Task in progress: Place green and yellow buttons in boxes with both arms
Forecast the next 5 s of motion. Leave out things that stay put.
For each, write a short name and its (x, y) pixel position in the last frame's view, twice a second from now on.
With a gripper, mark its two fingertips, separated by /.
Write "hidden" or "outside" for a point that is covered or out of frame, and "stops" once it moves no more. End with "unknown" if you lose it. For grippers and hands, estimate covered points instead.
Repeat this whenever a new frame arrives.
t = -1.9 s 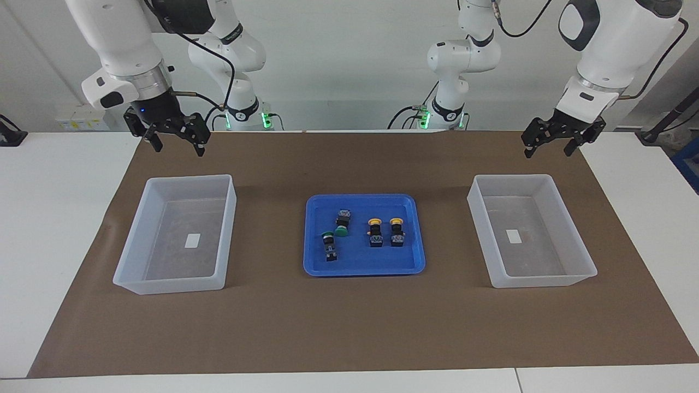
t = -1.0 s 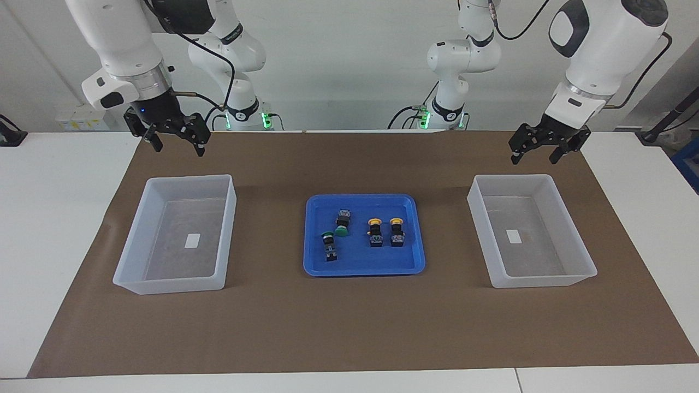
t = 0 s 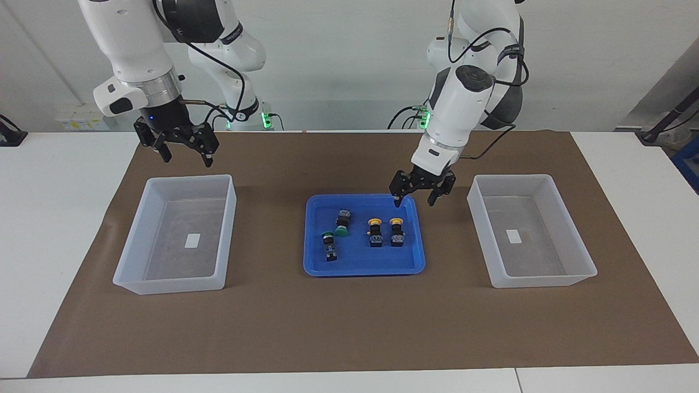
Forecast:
green push button: (330, 246) (330, 246) (330, 246) (330, 246) (330, 246) (330, 246) (329, 247) (319, 247) (262, 238) (209, 229) (187, 228)
yellow push button: (376, 231) (376, 231) (376, 231) (376, 231) (376, 231) (376, 231) (392, 229) (446, 220) (529, 224) (536, 230) (524, 235)
robot's left gripper: (398, 206)/(428, 205) (382, 214)/(412, 214) (361, 220)/(390, 221) (359, 225)/(388, 226) (363, 231)/(383, 231) (368, 232)/(378, 232) (383, 232)/(393, 232) (437, 214)/(447, 212) (521, 219)/(533, 219) (535, 226)/(546, 226) (517, 231)/(527, 231)
robot's right gripper: (170, 160)/(209, 165) (196, 187)/(235, 189) (220, 213)/(258, 214) (267, 231)/(302, 231) (301, 239)/(334, 238) (312, 243)/(343, 242) (319, 248)/(336, 247) (317, 248)/(328, 248) (259, 236)/(271, 237) (200, 228)/(212, 230) (180, 226)/(191, 227)

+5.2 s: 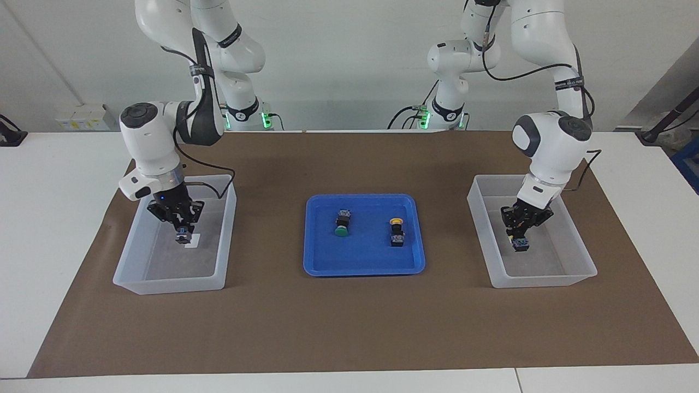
green push button: (342, 223) (342, 223) (342, 223) (342, 223) (342, 223) (342, 223) (342, 223) (330, 224) (305, 224) (247, 220) (185, 224)
yellow push button: (519, 237) (506, 241) stops
yellow push button: (396, 231) (396, 231) (396, 231) (396, 231) (396, 231) (396, 231) (396, 231) (399, 233) (409, 235) (450, 237) (494, 232)
robot's left gripper: (512, 235)/(522, 234) (497, 239)/(507, 238) (496, 238)/(521, 235) (485, 221)/(517, 218) (427, 217)/(458, 216) (397, 222)/(420, 223) (386, 230)/(406, 231) (390, 234)/(399, 234) (401, 237)/(411, 237) (441, 239)/(451, 237) (484, 230)/(495, 229)
robot's right gripper: (180, 230)/(191, 230) (184, 237)/(195, 238) (171, 234)/(204, 234) (212, 214)/(247, 216) (271, 214)/(302, 218) (311, 220)/(340, 222) (329, 218)/(358, 218) (333, 222)/(345, 222) (303, 222)/(316, 224) (241, 217)/(256, 218) (177, 220)/(192, 219)

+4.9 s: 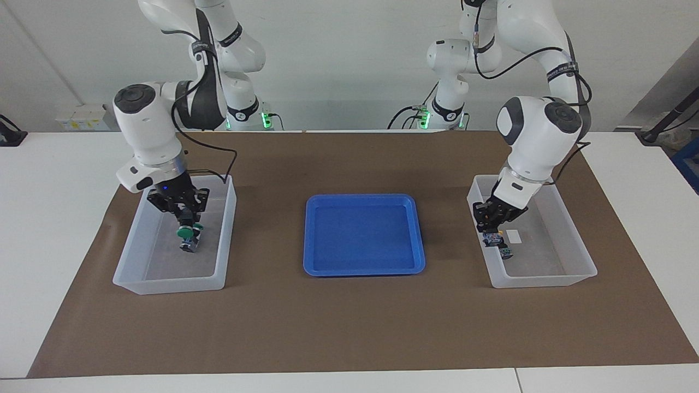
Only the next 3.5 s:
green push button: (187, 223) (167, 231) (173, 240) stops
yellow push button: (490, 233) (521, 230) (537, 231) (536, 234) (531, 241) stops
robot's left gripper: (481, 231)/(491, 230) (512, 228)/(523, 228) (532, 230)/(543, 230) (529, 233)/(539, 233) (522, 232)/(551, 232) (538, 205)/(573, 207) (519, 169)/(557, 171) (513, 149)/(550, 149)
robot's right gripper: (183, 220)/(198, 219) (161, 228)/(175, 227) (162, 236)/(178, 234) (154, 234)/(183, 232) (167, 224)/(201, 225) (172, 199)/(208, 202) (162, 175)/(201, 179) (163, 167)/(201, 170)

